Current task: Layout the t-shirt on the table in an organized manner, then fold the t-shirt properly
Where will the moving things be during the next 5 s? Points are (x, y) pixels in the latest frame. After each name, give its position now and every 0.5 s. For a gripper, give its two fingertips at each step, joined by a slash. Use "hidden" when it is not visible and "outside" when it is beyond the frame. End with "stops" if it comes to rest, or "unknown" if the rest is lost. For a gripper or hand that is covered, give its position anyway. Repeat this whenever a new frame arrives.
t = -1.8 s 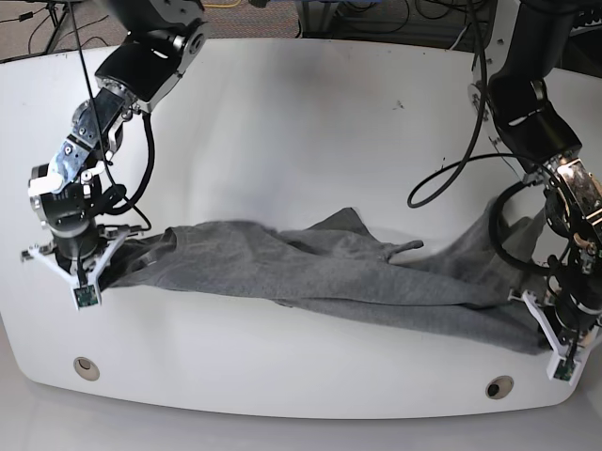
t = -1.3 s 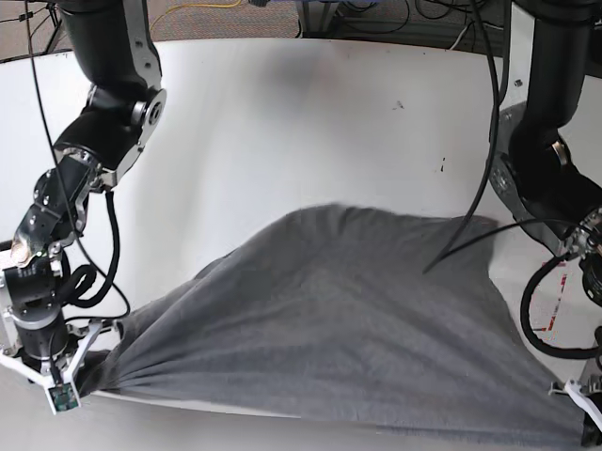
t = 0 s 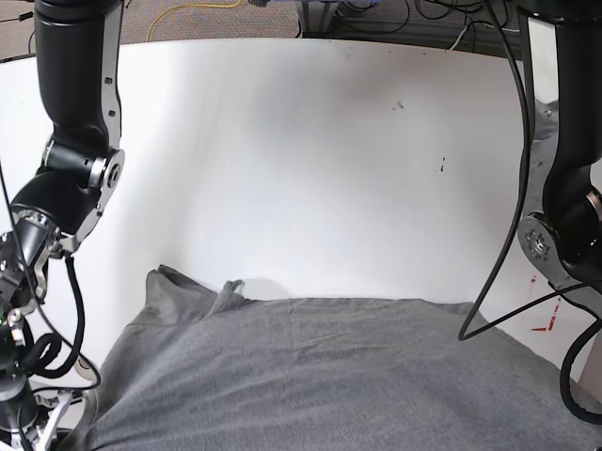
grey t-shirt: (325, 385) (328, 322) (331, 259) (333, 232) (334, 213) (336, 195) (336, 190) stops
robot's left gripper: outside (600, 417)/(598, 417) (570, 293)/(568, 292) (562, 192)/(561, 192) (559, 157)/(557, 156) (566, 139)/(547, 131) (585, 144)/(550, 129) (595, 165)/(559, 150) (598, 176)/(562, 162) (599, 184)/(563, 170) (600, 184)/(563, 170)
robot's right gripper: outside (64, 358)/(62, 359) (93, 258)/(91, 259) (123, 191)/(120, 191) (141, 151)/(138, 152) (150, 118)/(146, 118) (170, 91)/(130, 102) (161, 87)/(121, 96) (161, 141)/(120, 149) (192, 170)/(151, 186) (172, 127)/(133, 145)

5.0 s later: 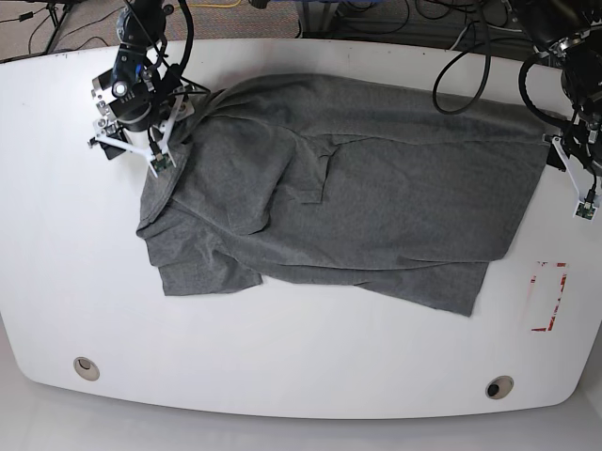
grey t-shirt: (336, 188) (334, 195) (330, 192) (327, 190) (327, 190) (324, 189) stops
robot's left gripper: (600, 184)/(563, 170) (595, 193)/(559, 178) (589, 199)/(553, 183) (588, 200)/(551, 184) (587, 205)/(550, 190) (583, 206)/(546, 191) (581, 244)/(543, 231) (578, 268)/(537, 258) (573, 260)/(533, 248) (573, 262)/(533, 249) (572, 266)/(532, 254)
robot's right gripper: (172, 127)/(133, 145) (132, 136)/(95, 156) (145, 176)/(106, 196) (147, 122)/(111, 145) (119, 176)/(82, 198) (117, 221)/(78, 241) (143, 248)/(102, 258) (145, 257)/(108, 252) (151, 258)/(118, 249) (163, 249)/(130, 241) (148, 240)/(131, 236)

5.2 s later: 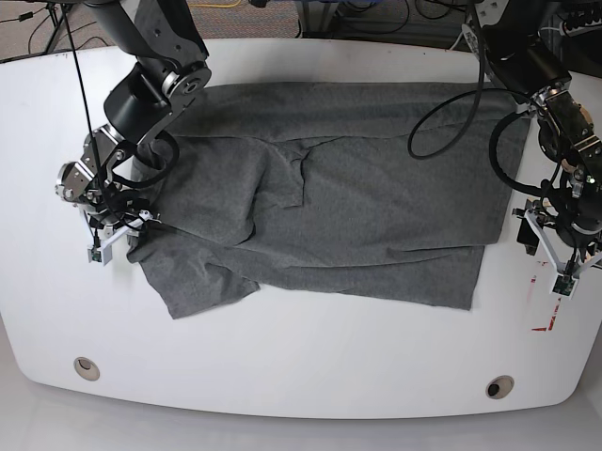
grey t-shirt: (322, 188) (320, 189) (320, 189) (320, 189) (320, 189) (320, 189) (320, 189) (320, 189) (321, 192) (331, 198) (334, 241)
robot's left gripper: (571, 266)/(532, 254) (565, 261)/(526, 249) (555, 277)/(517, 267) (523, 293)/(489, 289) (505, 287)/(474, 290) (492, 291)/(461, 293) (465, 293)/(434, 294) (460, 291)/(459, 291) (468, 294)/(467, 294) (503, 306)/(502, 306) (530, 344)/(529, 344)
robot's right gripper: (142, 235)/(127, 231) (124, 228)/(109, 224) (118, 227)/(109, 225) (120, 229)/(119, 228) (122, 230)/(121, 229) (122, 230)/(120, 229) (127, 230)/(126, 230) (128, 229)/(127, 228) (114, 236)/(113, 236) (108, 258)/(107, 258) (99, 291)/(97, 291)

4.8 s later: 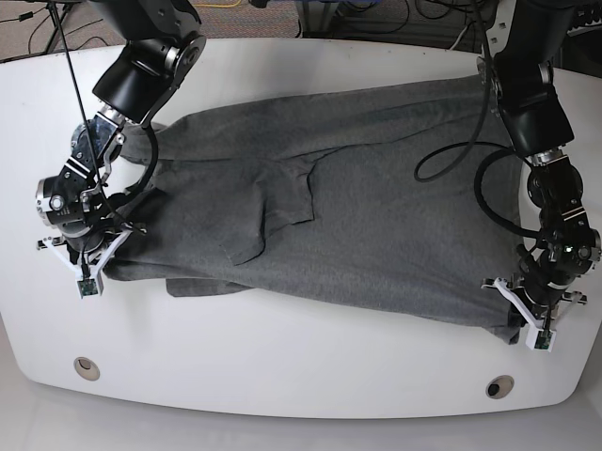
grey t-shirt: (337, 202) (331, 301) (325, 399) (282, 425) (314, 370) (323, 294) (323, 249) (322, 232) (319, 220) (310, 210) (303, 205)
robot's left gripper: (515, 323)/(514, 323) (561, 391)/(560, 391) outside outside outside (600, 305)/(600, 305) (591, 227)/(589, 227) (583, 186)/(582, 186) (580, 184)/(579, 183) (596, 170)/(563, 154) outside/(566, 158)
robot's right gripper: (103, 265)/(102, 266) (75, 341)/(73, 341) outside outside (24, 367)/(22, 367) (67, 247)/(65, 248) (83, 197)/(81, 197) (93, 164)/(91, 164) (106, 125)/(104, 126) (109, 105)/(92, 111) (120, 96)/(81, 108)

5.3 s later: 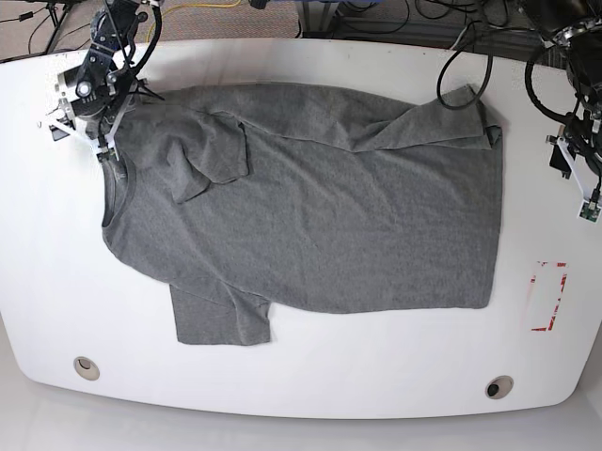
grey t-shirt: (303, 205) (303, 205) (303, 205) (303, 205) (304, 206) (305, 208) (302, 206) (290, 198) stops
robot's left gripper: outside/(567, 180) (539, 175)/(500, 159) (489, 179)/(458, 161) (510, 163)/(481, 143) (518, 155)/(490, 135) (523, 148)/(497, 129) (546, 151)/(520, 131) (553, 175)/(527, 152) (520, 178)/(491, 157) (488, 157)/(461, 135) (460, 145)/(435, 121)
robot's right gripper: (114, 111)/(75, 123) (123, 134)/(86, 142) (111, 131)/(87, 134) (123, 125)/(101, 128) (133, 131)/(111, 133) (129, 135)/(109, 137) (123, 131)/(102, 134) (114, 116)/(93, 120) (124, 120)/(103, 124) (125, 120)/(104, 124) (130, 123)/(109, 126)

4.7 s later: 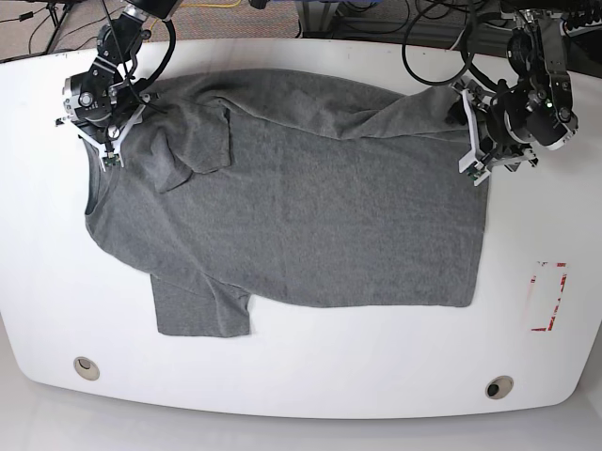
grey t-shirt: (288, 195) (288, 195) (288, 195) (288, 195) (288, 195) (288, 196) (288, 201) (290, 214) stops
robot's left gripper: (471, 148)/(445, 125) (460, 145)/(435, 121) (468, 141)/(443, 117) (462, 130)/(438, 107) (451, 120)/(450, 118) (459, 134)/(458, 133) (483, 180)/(481, 178) (500, 226)/(498, 225) (499, 231)/(496, 227) (530, 248)/(504, 223) (531, 244)/(505, 218)
robot's right gripper: (125, 121)/(104, 124) (131, 124)/(110, 127) (131, 124)/(110, 127) (131, 124)/(110, 127) (130, 123)/(109, 127) (130, 124)/(109, 127) (130, 124)/(109, 127) (131, 124)/(110, 127) (131, 125)/(110, 128) (125, 130)/(104, 134) (113, 152)/(91, 155)

